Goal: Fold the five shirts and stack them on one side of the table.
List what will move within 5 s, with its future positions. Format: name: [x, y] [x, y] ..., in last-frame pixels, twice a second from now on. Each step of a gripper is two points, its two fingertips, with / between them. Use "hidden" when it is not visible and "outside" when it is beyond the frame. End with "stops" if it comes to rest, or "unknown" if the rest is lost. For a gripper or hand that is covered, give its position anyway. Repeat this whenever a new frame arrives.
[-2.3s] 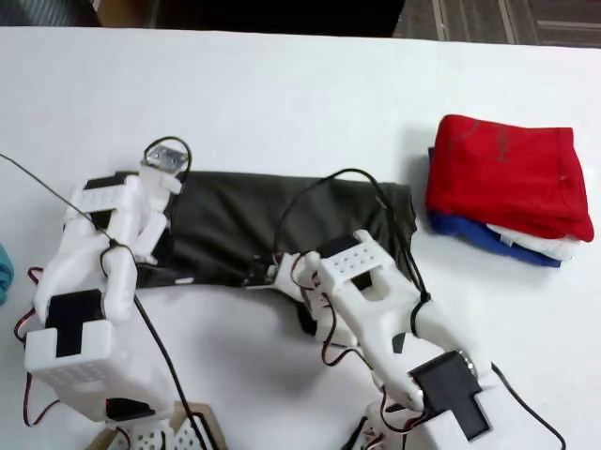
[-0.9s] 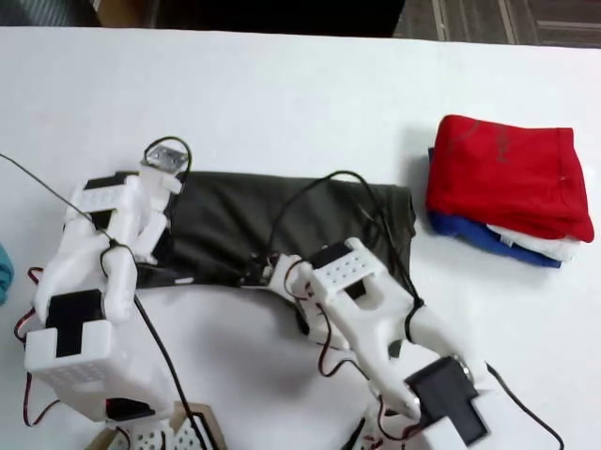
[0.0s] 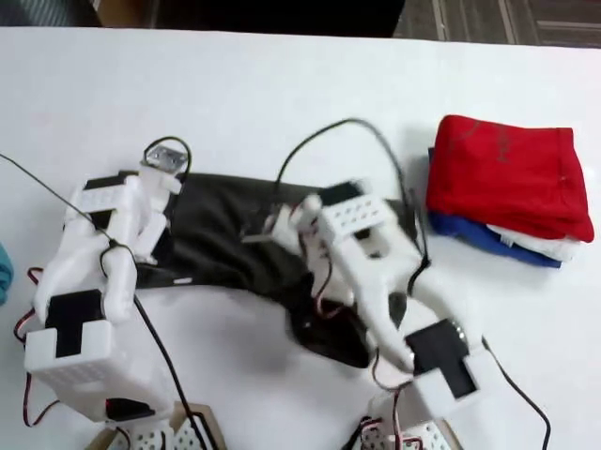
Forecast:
dark olive shirt: [278, 251] [269, 240] [263, 231] stops
right gripper: [341, 285]/[347, 280] [350, 233]/[357, 228] [362, 206]/[369, 200] [383, 212]/[395, 201] [348, 261]/[360, 249] [337, 261]/[350, 249] [341, 257]/[354, 245] [357, 229]/[369, 217] [357, 229]/[370, 217] [365, 237]/[377, 225] [373, 245]/[385, 233]

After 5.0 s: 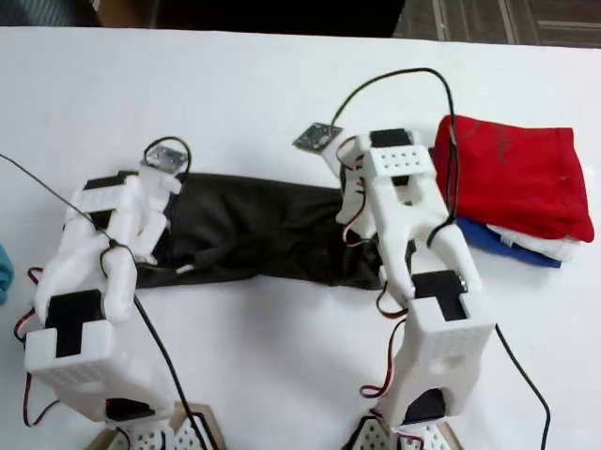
right gripper: [373, 245]/[385, 233] [370, 206]/[382, 194] [374, 208]/[386, 196] [378, 233]/[388, 222] [382, 228]/[391, 219] [386, 215]/[393, 208] [388, 209]/[395, 202] [382, 227]/[390, 219] [368, 225]/[377, 216] [346, 211]/[358, 200] [325, 196]/[338, 184]

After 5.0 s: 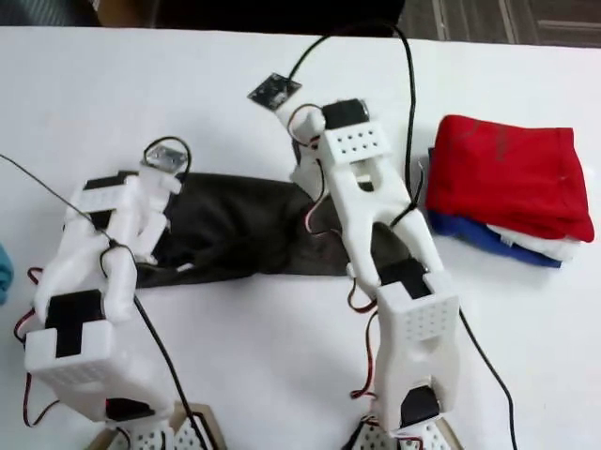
left gripper: [158, 255]/[150, 253] [158, 255]/[150, 253] [158, 255]/[150, 253] [158, 255]/[150, 253] [157, 251]/[148, 249] [153, 236]/[136, 233] [143, 231]/[121, 227] [132, 226]/[107, 221] [125, 225]/[96, 219] [127, 235]/[103, 231] [121, 234]/[105, 231]
right gripper: [325, 196]/[338, 184] [308, 234]/[321, 222] [315, 218]/[328, 206] [369, 208]/[382, 199] [374, 218]/[388, 210] [370, 244]/[383, 236] [369, 247]/[382, 238] [369, 250]/[382, 241] stops

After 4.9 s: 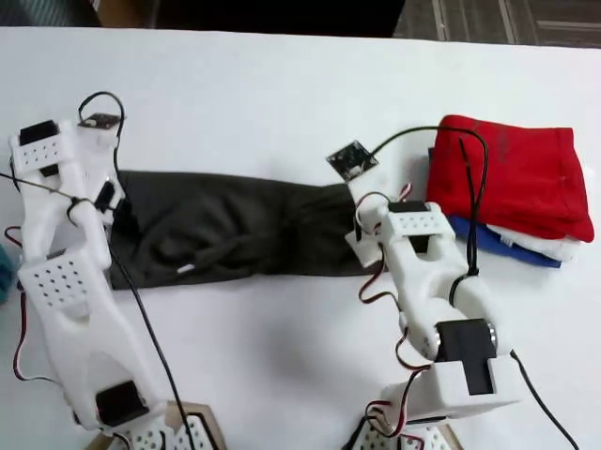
dark olive shirt: [260, 228] [252, 228] [224, 231] [197, 234] [229, 232] [249, 232] [261, 232] [272, 232] [269, 233] [266, 234] [264, 234]
left gripper: [122, 234]/[104, 231] [115, 234]/[108, 233] [88, 238]/[81, 237] [84, 236]/[77, 235] [175, 216]/[168, 214] [234, 207]/[225, 203] [269, 205]/[260, 199] [305, 202]/[294, 195] outside outside outside
right gripper: [368, 252]/[381, 243] [361, 250]/[374, 241] [377, 250]/[391, 239] [413, 262]/[428, 255] [414, 295]/[427, 292] [414, 308]/[427, 307] [414, 308]/[427, 307] [414, 308]/[427, 307] [362, 263]/[378, 257] [310, 218]/[328, 207] [269, 188]/[288, 173]

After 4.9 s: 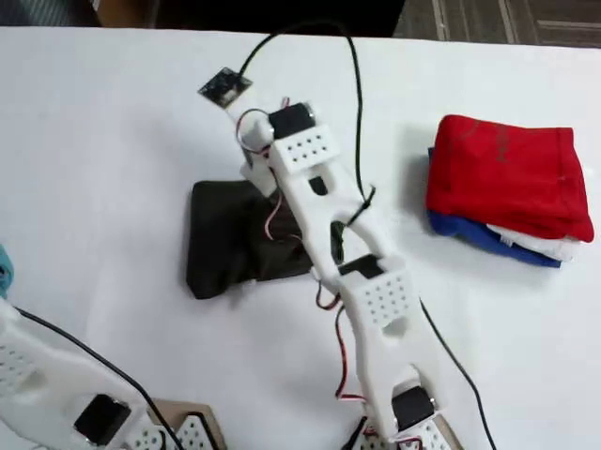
right gripper: [269, 182]/[288, 167] [270, 213]/[288, 198] [272, 244]/[287, 230] [297, 261]/[312, 247] [289, 243]/[306, 229] [299, 251]/[318, 236] [335, 244]/[354, 230] [314, 255]/[337, 238] [306, 242]/[352, 227] [305, 244]/[357, 229] [309, 247]/[343, 235]

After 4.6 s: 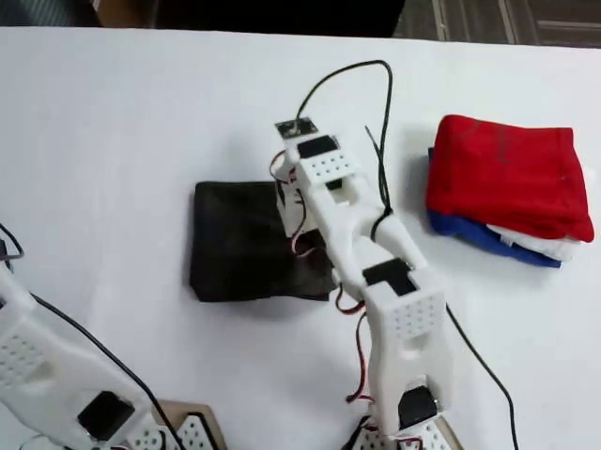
dark olive shirt: [266, 240] [264, 241] [277, 232] [348, 190] [420, 148] [478, 139] [511, 146] [517, 161] [522, 164] stops
right gripper: [305, 246]/[357, 230] [309, 247]/[340, 236] [325, 240]/[338, 234] [386, 198]/[398, 192] [447, 157]/[457, 150] [509, 148]/[520, 143] [548, 156]/[560, 153] [555, 178]/[567, 174] [538, 192]/[553, 187] [494, 219]/[511, 212] [450, 247]/[469, 237]

